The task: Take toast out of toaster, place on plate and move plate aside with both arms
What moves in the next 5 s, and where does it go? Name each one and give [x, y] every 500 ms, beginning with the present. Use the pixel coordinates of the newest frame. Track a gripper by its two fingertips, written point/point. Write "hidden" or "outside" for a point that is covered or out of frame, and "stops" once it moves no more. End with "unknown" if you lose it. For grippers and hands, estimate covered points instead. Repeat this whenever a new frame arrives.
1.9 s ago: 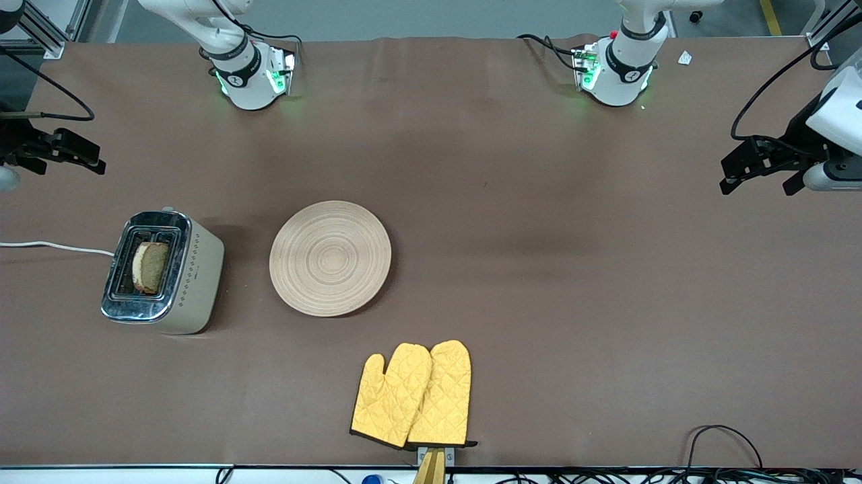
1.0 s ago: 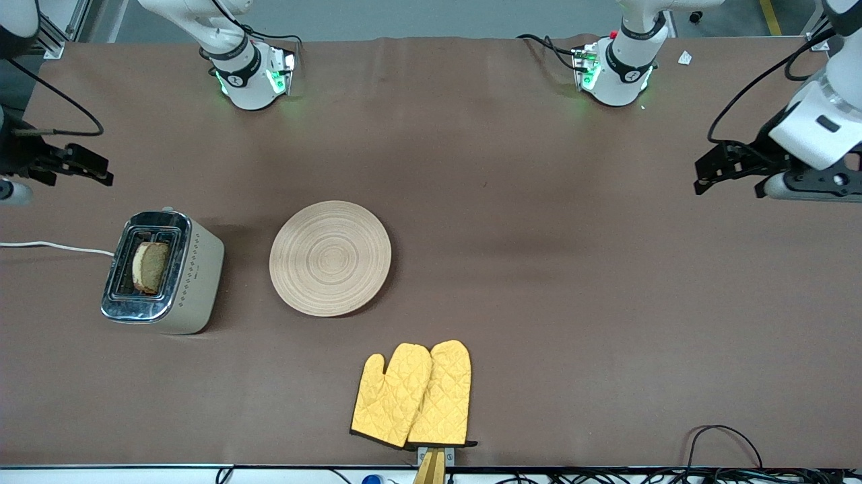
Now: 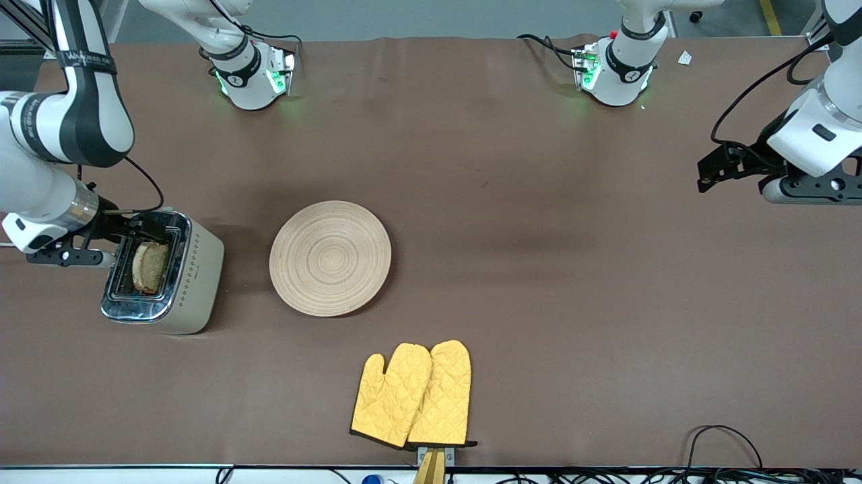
slice of toast: [151, 268] [151, 268] [148, 269] [131, 242] [185, 243] [275, 249] [315, 252] [320, 255] [310, 252] stops
robot's left gripper: [701, 187]/[756, 189] [719, 189]/[777, 189] [719, 189]/[777, 189] [719, 189]/[777, 189] [720, 189]/[777, 189] [720, 189]/[777, 189] [720, 189]/[777, 189] [720, 189]/[777, 189] [719, 189]/[777, 189] [718, 189]/[776, 189] [714, 184]/[771, 185]
robot's right gripper: [119, 239]/[161, 240] [134, 248]/[161, 249] [143, 252]/[149, 252] [100, 220]/[106, 220] [164, 220]/[170, 219] [266, 233]/[270, 232] [313, 240]/[317, 240] [302, 241]/[306, 241] [286, 240]/[293, 239] [261, 245]/[290, 242] [208, 239]/[245, 232]

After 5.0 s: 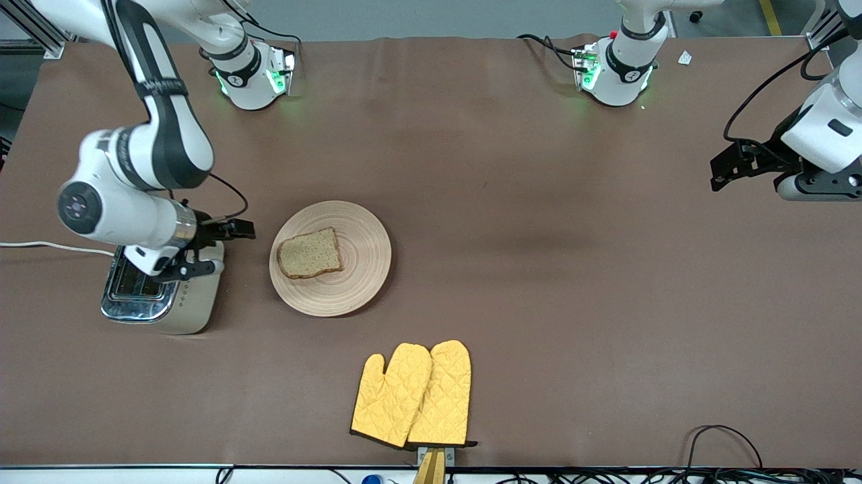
slice of toast: [310, 254] [310, 254] [310, 254] [310, 254] [310, 254] [310, 254] [324, 263] [339, 274] [403, 277] [495, 274] [550, 272]
round wooden plate: [330, 258] [330, 258] [330, 258] [330, 258] [330, 258] [330, 258] [344, 268] [360, 279] [425, 283] [520, 282] [574, 278]
robot's left gripper: [715, 186]/[772, 187] [646, 192]/[689, 198] [512, 251]/[541, 255] [422, 262]/[448, 263] [378, 259]/[404, 261] [370, 254]/[389, 256] [373, 255]/[377, 256] [392, 275]/[395, 276] [471, 290]/[473, 291] [591, 294]/[592, 295] [664, 285]/[664, 287]
robot's right gripper: [214, 241]/[250, 234] [113, 219]/[160, 215] [39, 174]/[95, 174] [29, 173]/[83, 175] [33, 174]/[86, 175] [36, 173]/[89, 175] [36, 173]/[89, 174] [39, 174]/[93, 174] stops

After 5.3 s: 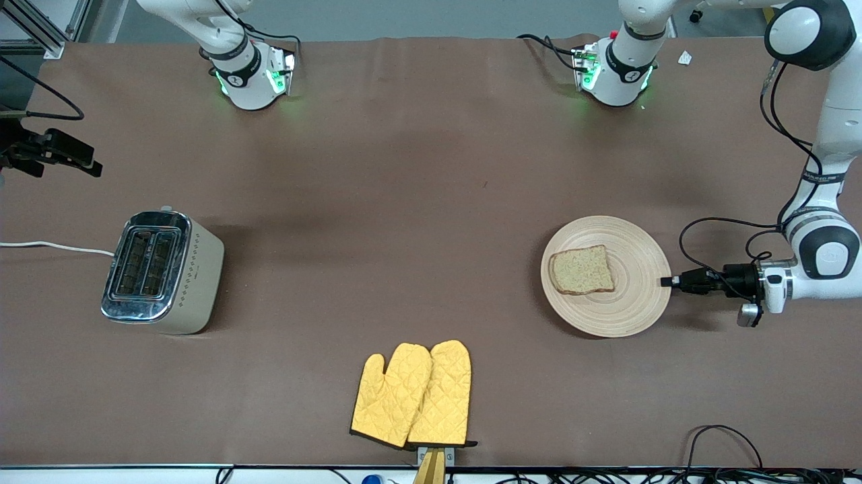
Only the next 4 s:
robot's left gripper: [662, 283]/[662, 284] [666, 284]/[667, 289] [695, 286]/[712, 295] [667, 256]/[710, 268] [673, 192]/[729, 201] [692, 188]/[747, 196] [697, 188]/[753, 195] [708, 183]/[766, 188] unknown

